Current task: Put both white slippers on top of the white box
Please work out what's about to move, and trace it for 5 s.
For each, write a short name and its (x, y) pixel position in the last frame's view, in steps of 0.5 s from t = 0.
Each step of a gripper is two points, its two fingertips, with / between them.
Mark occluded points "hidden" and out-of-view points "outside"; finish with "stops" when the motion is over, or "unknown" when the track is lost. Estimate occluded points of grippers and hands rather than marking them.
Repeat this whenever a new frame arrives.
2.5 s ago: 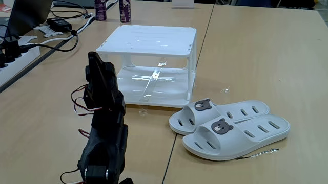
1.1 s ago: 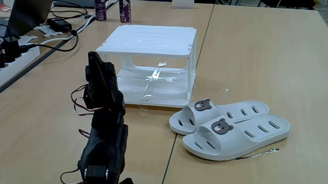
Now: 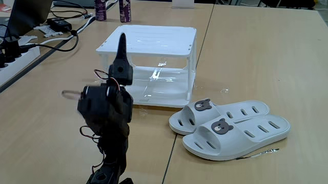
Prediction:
white slipper with bear face: (218, 116) (218, 116) (218, 116) (218, 116) (218, 116) (218, 116) (218, 116) (222, 114) (226, 113) (232, 104) (241, 60)
gripper: (123, 33)/(123, 33) (136, 94)/(136, 94) (184, 120)/(184, 120) (189, 108)/(189, 108) (182, 105)/(182, 105) (181, 111)/(181, 111) (189, 100)/(187, 109) (210, 99)/(208, 108) (216, 91)/(213, 100) (222, 94)/(222, 95) (231, 45)/(231, 46)

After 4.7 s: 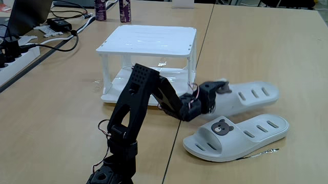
white slipper with bear face: (235, 99) (246, 34) (194, 13) (106, 8) (116, 16) (121, 31) stops
gripper: (225, 82)/(225, 83) (232, 16)/(232, 17) outside outside (116, 5)/(116, 6) (118, 14)/(117, 21) (118, 17)/(116, 28) (116, 13)/(114, 26) outside outside (128, 49)/(128, 50)

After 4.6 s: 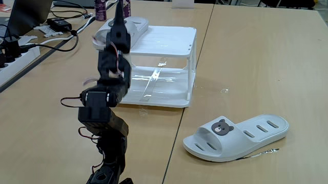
white slipper with bear face: (236, 138) (236, 138) (236, 138) (236, 138) (236, 138) (236, 138) (236, 138) (241, 121) (248, 100) (236, 68) (191, 29)
gripper: (120, 2)/(120, 2) (130, 60)/(130, 60) (173, 106)/(173, 106) (205, 128)/(205, 128) (204, 134)/(204, 134) (206, 132)/(203, 139) (221, 120)/(219, 127) (232, 117)/(230, 124) (238, 117)/(238, 117) (242, 39)/(242, 39) (186, 6)/(186, 6)

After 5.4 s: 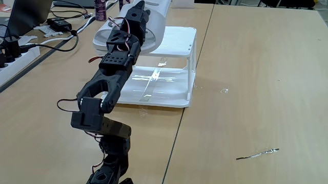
white slipper with bear face: (144, 25) (147, 29) (155, 28) (157, 30) (157, 32) (156, 34) (155, 36) (155, 37) stops
gripper: (143, 1)/(143, 1) (146, 8)/(146, 8) (155, 9)/(155, 9) (159, 12)/(159, 12) (159, 17)/(159, 17) (159, 17)/(158, 25) (158, 19)/(156, 28) (156, 19)/(155, 29) (151, 20)/(148, 35) (145, 19)/(142, 34) (137, 6)/(136, 7)

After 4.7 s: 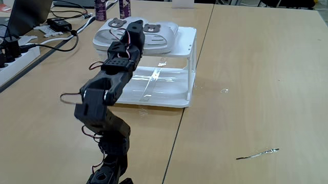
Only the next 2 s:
gripper: (142, 21)/(140, 37) outside (107, 26)/(107, 26) (88, 55)/(88, 55) (88, 55)/(88, 55)

